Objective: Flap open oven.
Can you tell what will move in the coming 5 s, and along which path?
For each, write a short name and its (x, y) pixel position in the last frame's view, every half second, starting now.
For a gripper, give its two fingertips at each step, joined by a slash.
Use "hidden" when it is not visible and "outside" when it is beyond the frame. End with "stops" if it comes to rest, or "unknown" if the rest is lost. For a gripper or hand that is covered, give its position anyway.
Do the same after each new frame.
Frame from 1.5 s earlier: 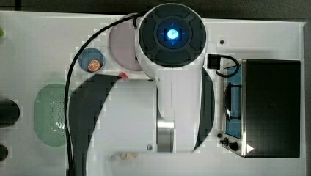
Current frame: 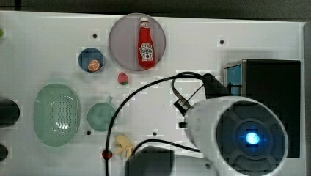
blue oven door with black handle: (234, 101) (234, 101) (234, 101) (234, 101) (234, 101) (234, 101) (231, 101) (218, 101) (212, 100) (207, 100) (206, 100)
gripper: (196, 124)/(188, 116) (230, 115)/(221, 111) (254, 111)/(246, 109) (244, 108)/(236, 106) (242, 106)/(234, 105) (240, 105)/(232, 104) (226, 101)/(219, 101) (205, 98)/(198, 99) (190, 103)/(184, 104) (187, 103)/(181, 103) (178, 91)/(171, 86)

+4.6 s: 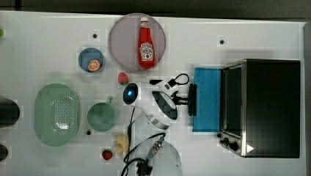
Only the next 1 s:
gripper: (186, 103)/(180, 102) (177, 88)/(171, 83) (170, 99)/(164, 92)

